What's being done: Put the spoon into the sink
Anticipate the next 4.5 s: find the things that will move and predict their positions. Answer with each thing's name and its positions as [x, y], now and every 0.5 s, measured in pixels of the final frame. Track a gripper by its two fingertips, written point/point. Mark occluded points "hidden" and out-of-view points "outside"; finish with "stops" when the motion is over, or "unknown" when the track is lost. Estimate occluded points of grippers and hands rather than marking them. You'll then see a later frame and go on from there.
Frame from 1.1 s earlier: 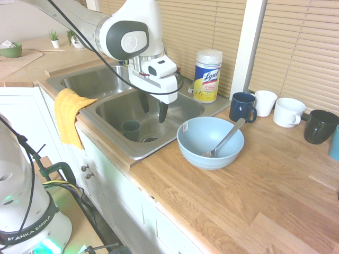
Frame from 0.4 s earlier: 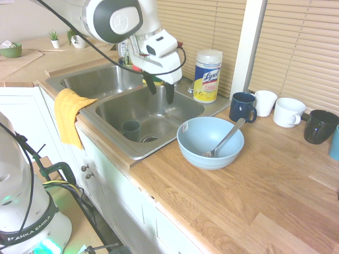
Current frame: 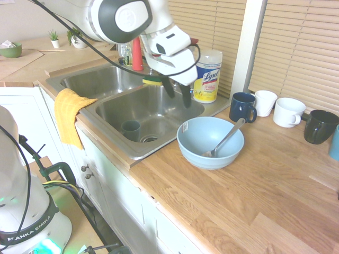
metal spoon: [224, 140] [223, 140] [220, 141] [220, 141] [220, 141] [219, 140] [219, 135] [214, 108] [171, 70] [162, 107]
gripper: [245, 124]/[227, 110] [274, 150]/[256, 135] [281, 157]/[262, 143] [279, 163]/[267, 152] [273, 166]/[269, 163] [271, 165]/[271, 165] [276, 153]/[275, 153] [275, 117]/[275, 117] [224, 68]/[224, 68] [201, 116]/[201, 116]

